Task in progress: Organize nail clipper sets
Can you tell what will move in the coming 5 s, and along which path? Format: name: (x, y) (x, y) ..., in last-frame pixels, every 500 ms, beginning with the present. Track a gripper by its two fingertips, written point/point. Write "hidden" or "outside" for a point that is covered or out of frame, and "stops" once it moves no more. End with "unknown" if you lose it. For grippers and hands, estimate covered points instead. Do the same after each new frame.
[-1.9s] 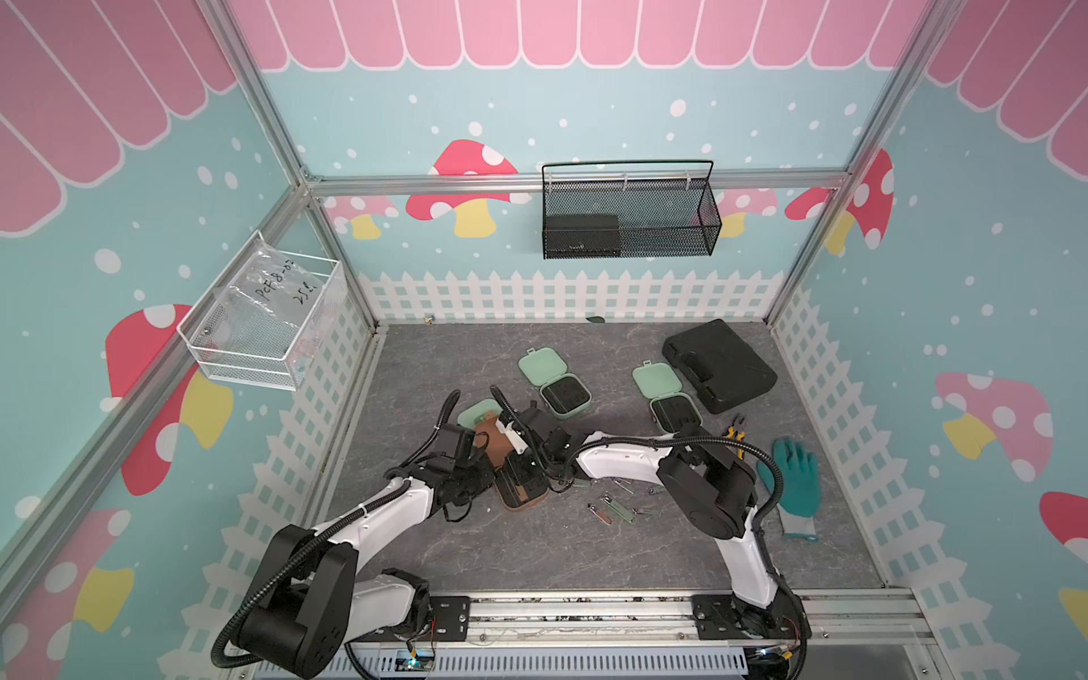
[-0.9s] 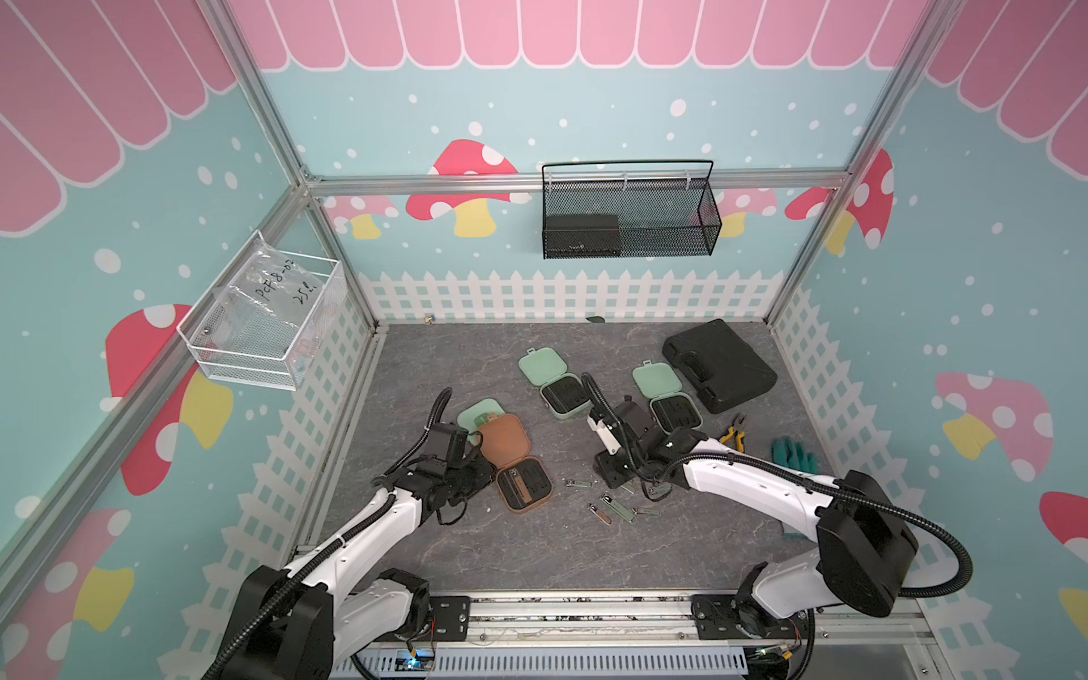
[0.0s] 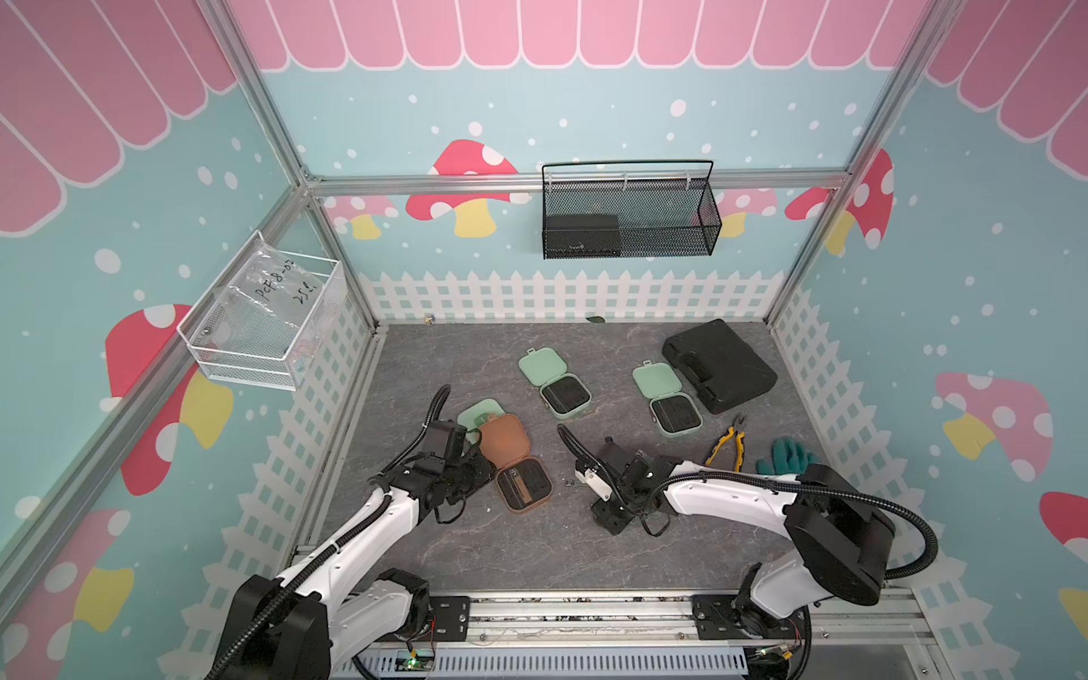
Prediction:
brown nail clipper: (598, 513) hidden hidden hidden hidden (530, 488) (529, 487) (527, 486) (527, 481) stops
robot's right gripper: (597, 521)/(609, 508) (594, 520)/(604, 509) (592, 517)/(598, 510) (594, 517)/(598, 512) (575, 501)/(578, 499) (525, 485)/(528, 483) (523, 477)/(526, 476) (526, 478)/(529, 476) (529, 477)/(532, 475) (531, 467)/(534, 465) (528, 468)/(537, 463)

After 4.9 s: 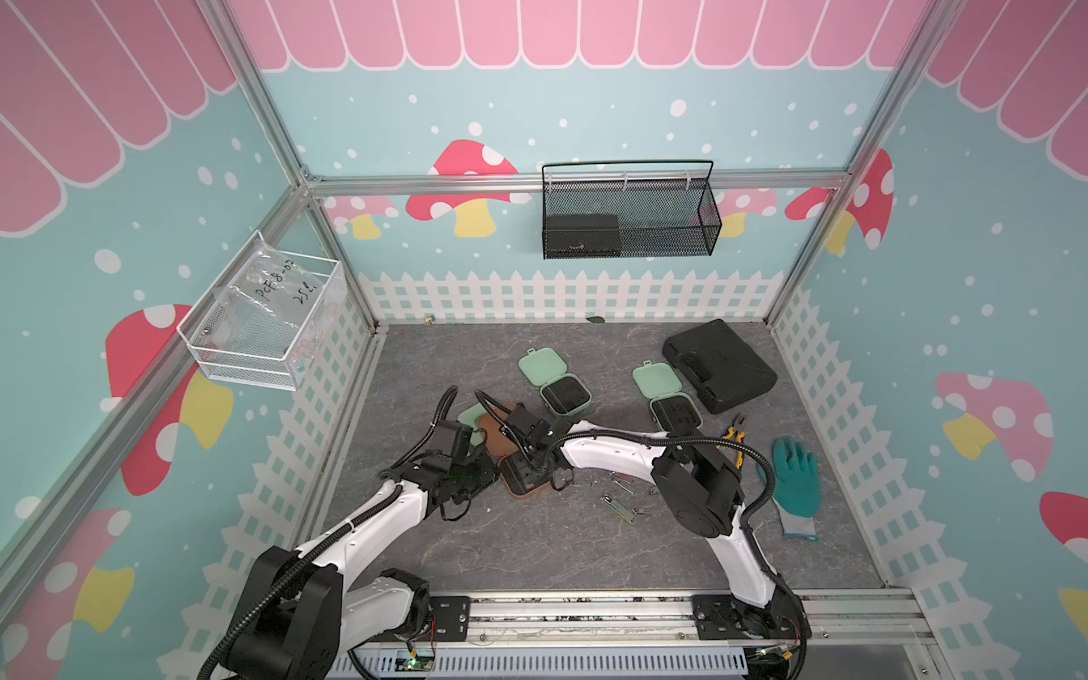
robot's right gripper: (529, 468)/(536, 464) (526, 469)/(537, 463) (524, 455)/(531, 451) (524, 455)/(528, 453) (524, 458)/(527, 456) (524, 457)/(528, 455) (564, 433)/(575, 427) (629, 470)/(641, 464) (632, 484)/(644, 478) (628, 484)/(640, 477) (619, 476)/(629, 470)

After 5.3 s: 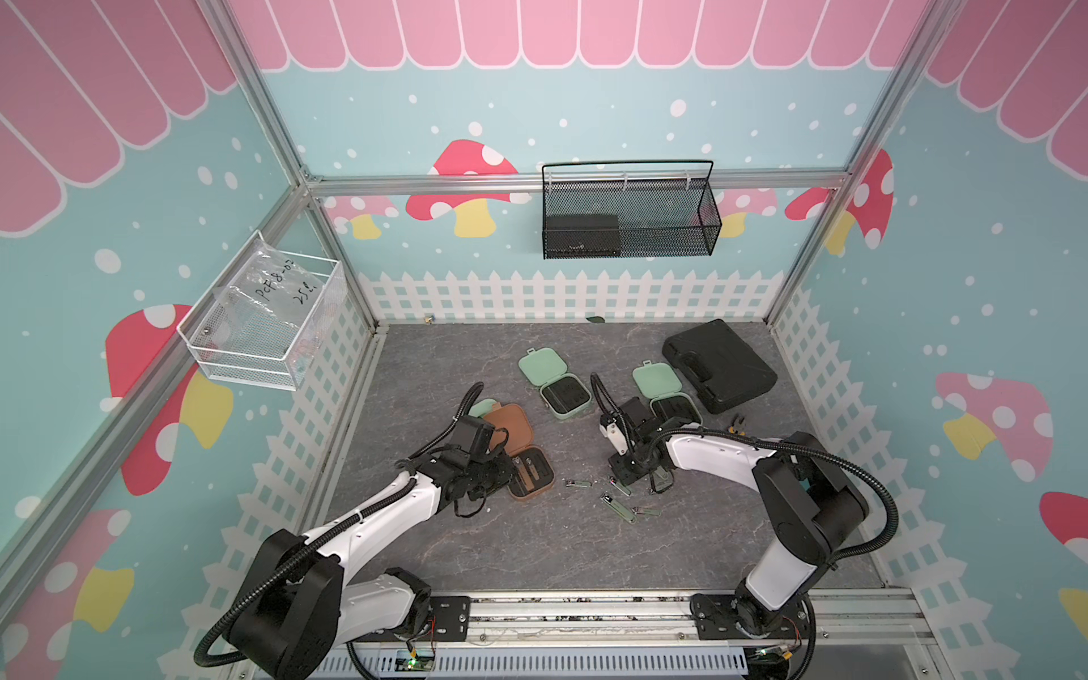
slim brown manicure tool: (620, 479) (620, 478) hidden (544, 466) stops
robot's right gripper: (617, 473)/(625, 468) (619, 470)/(622, 468) (553, 456)/(556, 455) (540, 466)/(543, 465) (540, 462)/(543, 461) (541, 464)/(543, 462) (540, 465)/(544, 463) (537, 462)/(546, 456) stops

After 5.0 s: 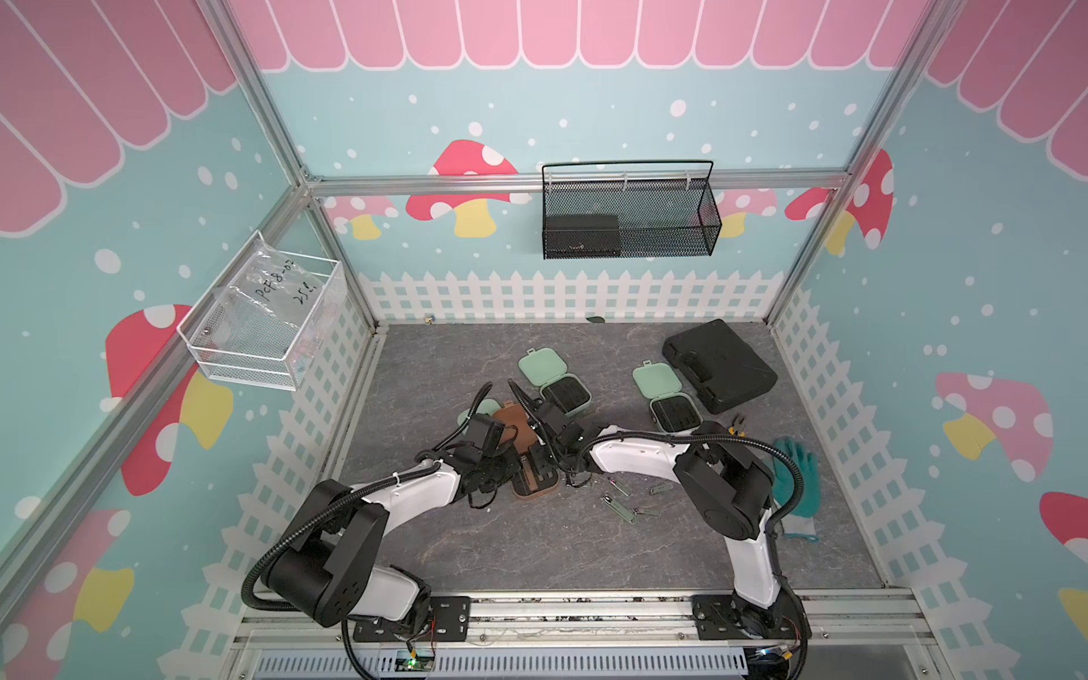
robot's right gripper: (538, 454)/(541, 453) (532, 454)/(538, 451) (534, 449)/(538, 447) (541, 451)/(544, 450) (542, 454)/(543, 453) (547, 460)/(548, 459) (541, 456)/(545, 455) (544, 462)/(556, 457) stops

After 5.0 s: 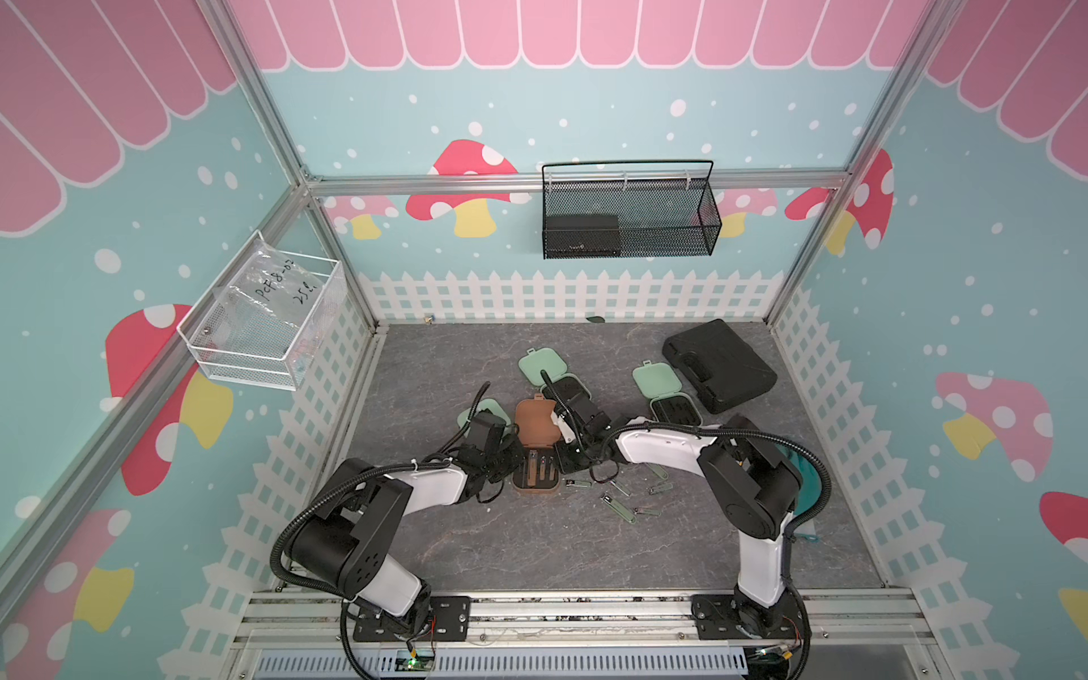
brown manicure case: (537, 445) (534, 443) (526, 445) (513, 456) (511, 457) (511, 456) (514, 454) (523, 457) (532, 463) stops
robot's left gripper: (526, 453)/(526, 453) (525, 448)/(526, 448) (517, 464)/(523, 459) (458, 472)/(471, 461) (441, 491)/(452, 480) (450, 465)/(458, 453) (468, 444)/(474, 434) (499, 439)/(506, 432) (512, 446)/(520, 440) (516, 458)/(527, 454) (502, 458)/(515, 454)
robot's right gripper: (554, 464)/(561, 462) (553, 461)/(560, 459) (550, 452)/(552, 451) (541, 449)/(542, 448) (527, 446)/(536, 436) (543, 475)/(557, 470) (537, 474)/(552, 473) (539, 481)/(555, 482) (546, 491)/(565, 492) (541, 484)/(560, 485) (534, 484)/(549, 489)

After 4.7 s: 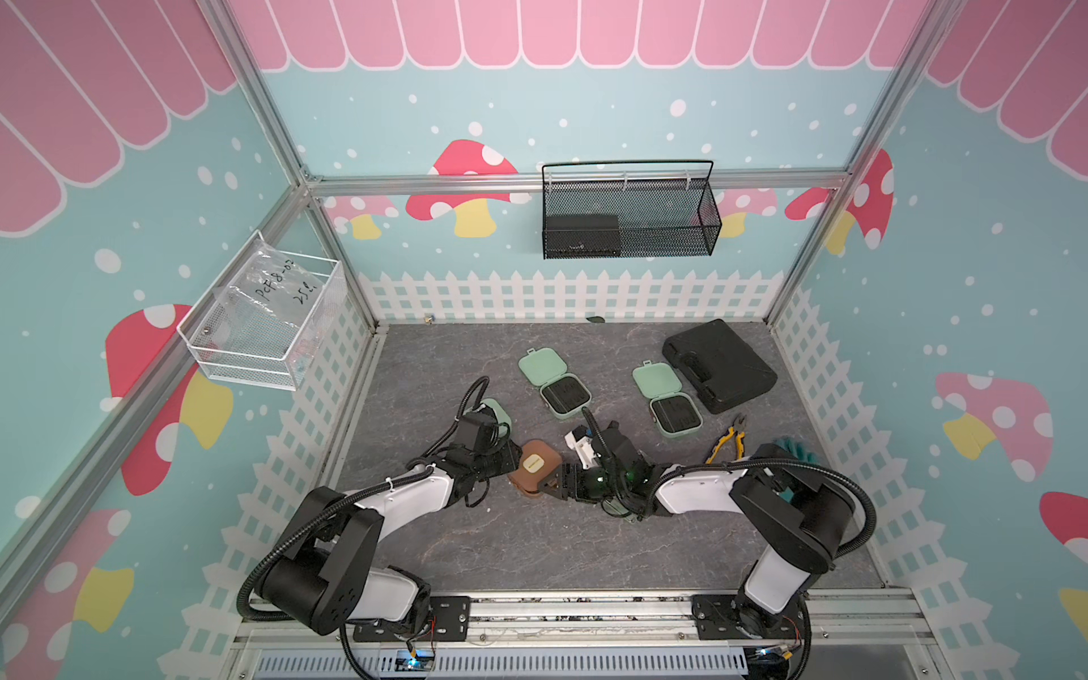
brown manicure case: (536, 466) (530, 462) (515, 447) (513, 444) (513, 444) (514, 444) (515, 444) (517, 443) (516, 442) (506, 447) (478, 454)
robot's left gripper: (509, 455)/(521, 452) (501, 457)/(514, 453) (491, 461)/(504, 457) (494, 463)/(507, 460) (494, 463)/(507, 459) (494, 463)/(507, 459) (490, 462)/(507, 456) (494, 450)/(510, 445) (495, 448)/(510, 442) (481, 454)/(502, 446) (443, 453)/(466, 440)
robot's right gripper: (539, 485)/(557, 489) (530, 481)/(541, 485) (523, 458)/(536, 458) (535, 446)/(555, 442) (528, 437)/(541, 433) (529, 442)/(537, 440) (529, 442)/(537, 441) (532, 444)/(539, 444) (533, 449)/(539, 450) (523, 453)/(529, 454) (494, 454)/(503, 454)

